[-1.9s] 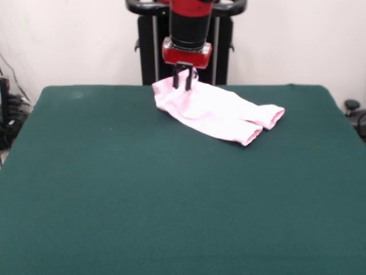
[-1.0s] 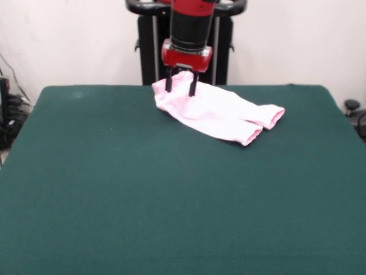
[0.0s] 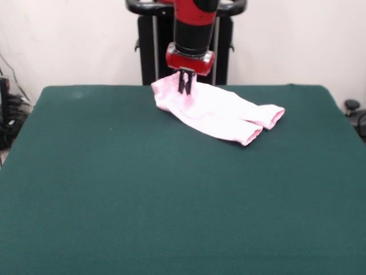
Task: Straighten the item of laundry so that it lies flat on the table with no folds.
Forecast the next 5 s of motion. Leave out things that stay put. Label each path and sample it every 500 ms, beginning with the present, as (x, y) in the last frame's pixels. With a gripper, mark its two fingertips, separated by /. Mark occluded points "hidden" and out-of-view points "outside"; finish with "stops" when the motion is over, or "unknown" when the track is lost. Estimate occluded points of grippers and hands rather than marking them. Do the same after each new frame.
pink baby pants: (215, 110) (216, 109) (217, 109) (214, 108) (200, 105) (192, 104) (188, 104) stops
gripper: (186, 93)/(185, 92) (189, 92)/(189, 92) (188, 97)/(188, 97) (183, 94)/(183, 94) (165, 85)/(165, 85) (153, 89)/(153, 89) (145, 93)/(145, 93) (153, 98)/(139, 91) (172, 81)/(158, 75) (188, 74)/(172, 69) (203, 92)/(184, 86)

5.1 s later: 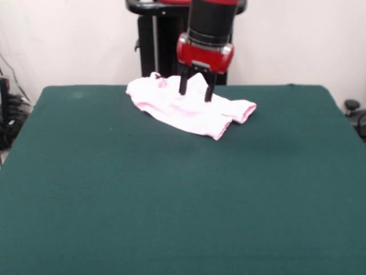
gripper: (205, 102)/(187, 96) (194, 119)/(194, 119) (191, 120)/(191, 120) (184, 126)/(184, 126) (185, 131)/(185, 131) (190, 127)/(190, 127) (210, 116)/(210, 116) (210, 116)/(210, 116) (208, 114)/(208, 114) (195, 94)/(195, 94) (186, 95)/(186, 95)

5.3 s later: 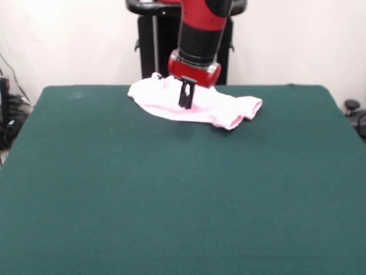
pink baby pants: (191, 101) (191, 101) (191, 100) (192, 99) (192, 99) (192, 99) (192, 99) (192, 100) (191, 101) (190, 107) (189, 113)
gripper: (185, 106)/(185, 106) (194, 113)/(194, 113) (196, 111)/(196, 111) (199, 113)/(199, 113) (199, 114)/(199, 114) (200, 113)/(200, 113) (200, 114)/(200, 114) (199, 114)/(199, 114) (198, 115)/(198, 115) (187, 133)/(187, 133) (187, 152)/(187, 152)

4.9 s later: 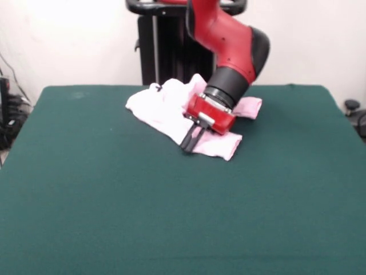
gripper: (186, 149)/(186, 149) (192, 164)/(192, 164) (200, 167)/(200, 167) (232, 154)/(232, 154) (231, 128)/(231, 128) (219, 102)/(219, 102) (231, 79)/(231, 79) (228, 85)/(228, 85) (229, 84)/(229, 84) (233, 81)/(233, 81) (236, 74)/(236, 74)

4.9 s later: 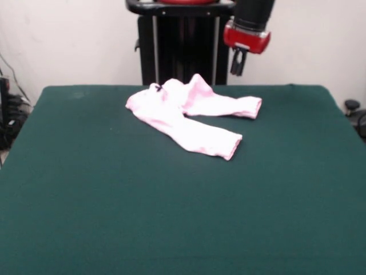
pink baby pants: (189, 113) (189, 113) (189, 113) (189, 113) (189, 113) (189, 113) (190, 113) (191, 113) (191, 114) (193, 114) (197, 115)
gripper: (236, 74)/(236, 74) (231, 80)/(231, 80) (224, 94)/(224, 94) (223, 97)/(223, 97) (223, 97)/(223, 97) (223, 97)/(223, 97) (225, 97)/(225, 97) (228, 97)/(228, 97) (231, 97)/(231, 97) (234, 98)/(234, 98) (245, 101)/(245, 101)

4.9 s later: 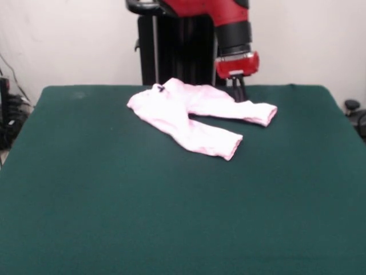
pink baby pants: (195, 115) (205, 116) stops
gripper: (242, 100)/(242, 100) (261, 104)/(261, 104) (266, 106)/(266, 106) (263, 106)/(263, 106) (251, 93)/(251, 93) (239, 97)/(239, 97) (227, 110)/(227, 110) (225, 127)/(225, 127) (220, 142)/(220, 142) (219, 143)/(219, 143) (216, 146)/(216, 146)

